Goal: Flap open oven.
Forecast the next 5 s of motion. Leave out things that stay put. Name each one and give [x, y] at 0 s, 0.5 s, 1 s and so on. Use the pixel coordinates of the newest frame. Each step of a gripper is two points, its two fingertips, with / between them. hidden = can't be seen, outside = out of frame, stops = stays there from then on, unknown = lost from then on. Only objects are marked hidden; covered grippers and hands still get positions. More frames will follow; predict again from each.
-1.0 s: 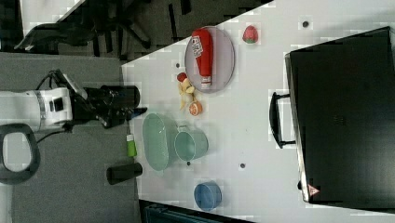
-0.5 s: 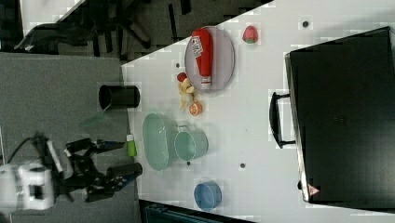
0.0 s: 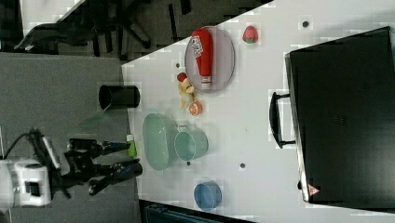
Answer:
oven door with black handle: [291, 119] [291, 119] [291, 119] [291, 119] [291, 119] [291, 119] [291, 119] [286, 119] [282, 119] [279, 118] [278, 118]
robot gripper: [131, 145]/[139, 161] [149, 141]/[155, 150] [175, 137]/[180, 141] [225, 132]/[232, 136] [246, 129]/[252, 130] [265, 125]/[272, 125] [284, 122]/[291, 119] [278, 120]/[284, 118] [269, 118]/[274, 117] [264, 118]/[268, 118] [262, 120]/[265, 119]

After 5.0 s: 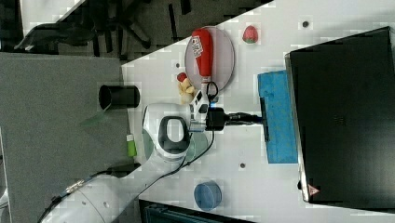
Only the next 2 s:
robot gripper: [262, 120]/[265, 120] [263, 118]/[266, 118] [227, 113]/[230, 114] [177, 106]/[181, 109] [143, 101]/[147, 106]

